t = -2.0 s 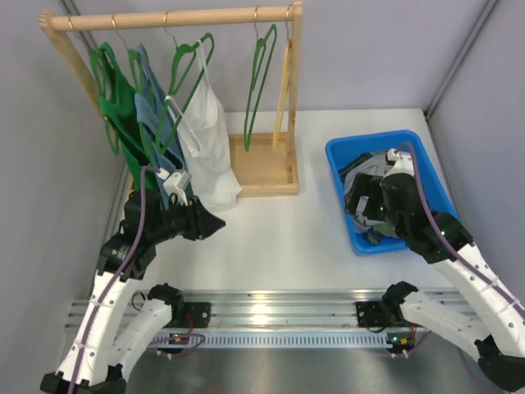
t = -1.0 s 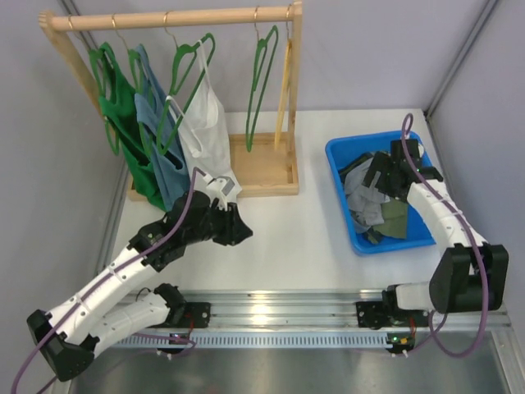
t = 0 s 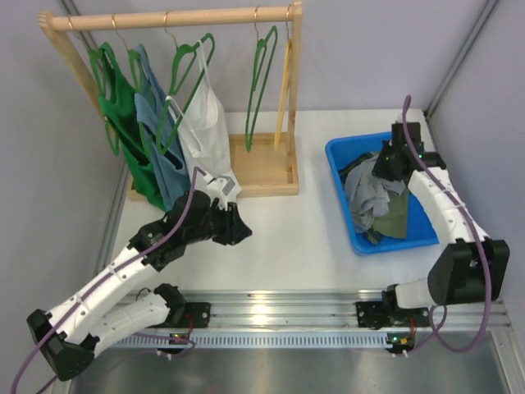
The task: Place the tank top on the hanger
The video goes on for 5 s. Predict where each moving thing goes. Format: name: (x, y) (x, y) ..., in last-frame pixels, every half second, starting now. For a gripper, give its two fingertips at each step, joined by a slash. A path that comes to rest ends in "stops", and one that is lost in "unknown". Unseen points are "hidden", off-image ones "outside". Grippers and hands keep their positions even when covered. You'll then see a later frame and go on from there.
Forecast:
grey tank top: (369, 190) (366, 149) (363, 166) (324, 213) (305, 249) (305, 248) (304, 247) (303, 247) (297, 250) (294, 253) (293, 257)
robot's left gripper: (244, 230)/(250, 231) (240, 219)/(247, 221) (237, 218)/(244, 220) (222, 213)/(230, 215) (223, 215)/(231, 217) (237, 225)/(245, 227) (240, 225)/(247, 227) (240, 226)/(247, 227) (232, 222)/(240, 223) (238, 234)/(246, 235) (276, 257)/(284, 262)
robot's right gripper: (375, 173)/(375, 173) (391, 97)/(392, 97) (400, 91)/(401, 91) (286, 187)/(287, 187) (281, 205)/(302, 204) (350, 228)/(365, 231) (355, 238)/(371, 242) (357, 230)/(357, 230) (297, 230)/(297, 230) (257, 266)/(268, 262) (311, 260)/(322, 260)

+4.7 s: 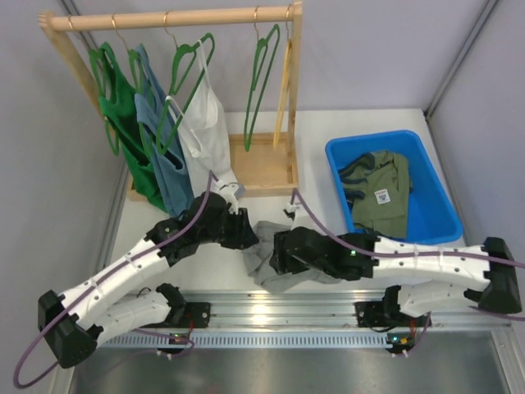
grey tank top: (293, 256) (293, 257) (293, 258) (293, 258) (293, 257) (292, 257) (291, 255) (290, 242) (274, 198) (272, 199) (282, 226)
robot's left gripper: (249, 239)/(258, 240) (295, 257)/(303, 262) (312, 252)/(320, 258) (312, 255)/(312, 255) (278, 240)/(278, 240) (269, 238)/(269, 238) (267, 235)/(267, 235) (257, 215)/(257, 215) (217, 142)/(217, 142) (221, 119)/(221, 119) (230, 204)/(230, 204)
robot's right gripper: (271, 261)/(286, 257) (325, 264)/(334, 264) (341, 260)/(349, 261) (339, 260)/(348, 261) (321, 250)/(329, 250) (320, 260)/(332, 259) (322, 267)/(330, 267) (323, 214)/(323, 214) (357, 138)/(358, 138) (372, 110)/(373, 110) (334, 197)/(334, 197)

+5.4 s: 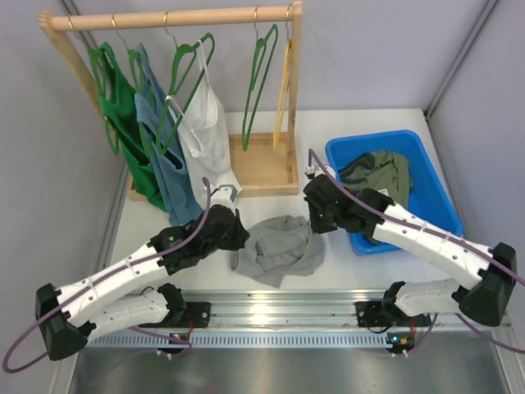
green hanger: (259, 80) (259, 80) (260, 80) (260, 80) (260, 80) (260, 80) (261, 80) (257, 78) (247, 77) (240, 113) (235, 178)
robot's left gripper: (246, 234)/(246, 234) (238, 230)/(242, 229) (226, 221)/(237, 221) (197, 158)/(211, 161) (235, 91)/(255, 94) (239, 84)/(258, 87) (248, 88)/(257, 90) (247, 86)/(248, 87) (236, 82)/(237, 82) (222, 108)/(223, 108) (207, 189)/(208, 190)
robot's right gripper: (313, 224)/(313, 224) (303, 226)/(306, 225) (301, 221)/(313, 218) (306, 216)/(319, 213) (313, 214)/(326, 212) (314, 214)/(327, 212) (316, 214)/(327, 212) (317, 214)/(327, 212) (317, 213)/(327, 211) (317, 214)/(327, 212) (320, 232)/(328, 230)

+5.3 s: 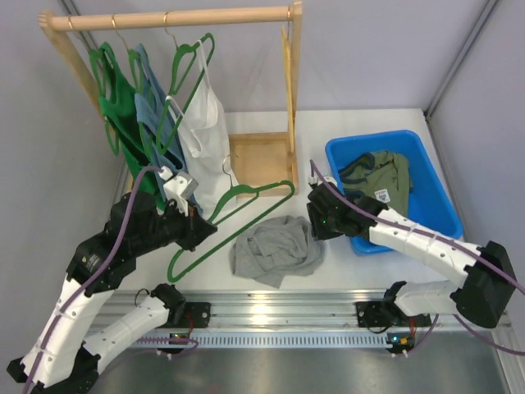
green hanger: (232, 221) (230, 231) (231, 241) (238, 245) (251, 241) (260, 237) (267, 234) (273, 231) (277, 229) stops
yellow hanger: (289, 84) (289, 82) (290, 82) (290, 82) (289, 81) (289, 81) (280, 83) (260, 82) (258, 78) (263, 83) (253, 84)
robot's left gripper: (215, 226)/(216, 226) (214, 236)/(215, 236) (212, 242)/(212, 243) (221, 250)/(221, 250) (233, 245)/(233, 245) (243, 242)/(243, 242) (250, 240)/(250, 240) (254, 237)/(255, 237) (257, 233)/(257, 234) (265, 237)/(266, 238) (264, 233)/(264, 234)
robot's right gripper: (313, 234)/(322, 232) (307, 232)/(317, 231) (311, 231)/(312, 231) (311, 220)/(312, 220) (312, 216)/(312, 216) (308, 206)/(308, 206) (304, 205)/(305, 205) (299, 201)/(299, 201) (301, 201)/(301, 201) (296, 197)/(305, 194) (280, 201)/(293, 195)

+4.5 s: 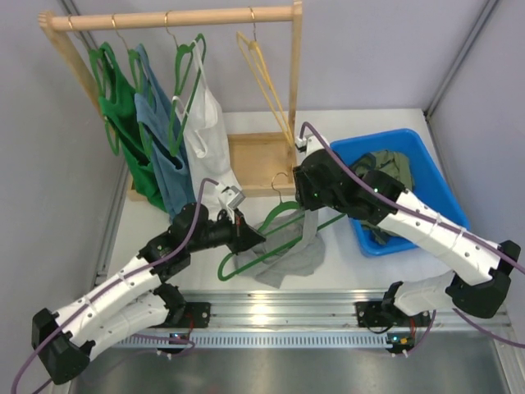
green hanger: (282, 231) (281, 230) (281, 230) (288, 231) (296, 231) (301, 231) (302, 231) (302, 231) (302, 231) (304, 229) (306, 227)
yellow hanger: (264, 83) (253, 84) (258, 81) (257, 82) (252, 81) (257, 82) (251, 80) (255, 82) stops
robot's left gripper: (265, 237)/(265, 237) (264, 234)/(264, 234) (264, 236)/(264, 236) (272, 236)/(272, 237) (279, 235)/(280, 236) (276, 231)/(281, 234) (258, 221)/(266, 222) (243, 236)/(252, 237) (246, 241)/(255, 242) (249, 241)/(259, 242) (253, 241)/(253, 241)
robot's right gripper: (297, 197)/(305, 194) (281, 201)/(294, 194) (272, 204)/(285, 197) (277, 197)/(292, 190) (286, 199)/(293, 196) (294, 200)/(295, 199) (297, 201)/(297, 200) (296, 201)/(297, 201) (298, 200)/(299, 200) (298, 200)/(299, 200) (305, 197)/(306, 196)

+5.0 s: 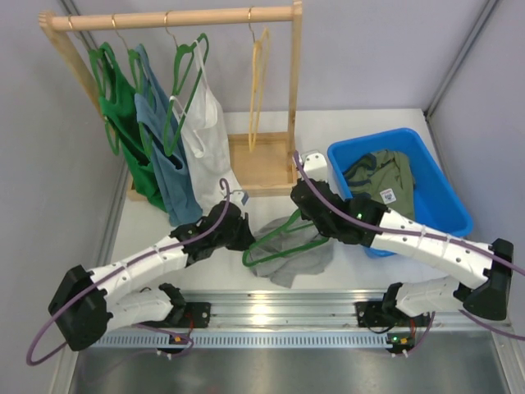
green hanger: (306, 227) (311, 222) (311, 219) (312, 219) (314, 217) (314, 212) (311, 208) (308, 208) (306, 207) (306, 204) (307, 201)
robot's left gripper: (253, 241)/(253, 241) (248, 241)/(248, 241) (243, 247)/(243, 247) (243, 241)/(243, 241) (251, 228)/(251, 228) (262, 213)/(262, 213) (262, 197)/(262, 197) (264, 199)/(270, 198) (247, 193)/(262, 195) (257, 201)/(270, 211) (264, 203)/(275, 215)
robot's right gripper: (305, 196)/(306, 196) (314, 191)/(314, 191) (317, 186)/(317, 186) (320, 184)/(321, 184) (321, 183)/(321, 183) (321, 175)/(322, 175) (311, 177)/(312, 177) (307, 171)/(308, 171) (308, 174)/(309, 173) stops

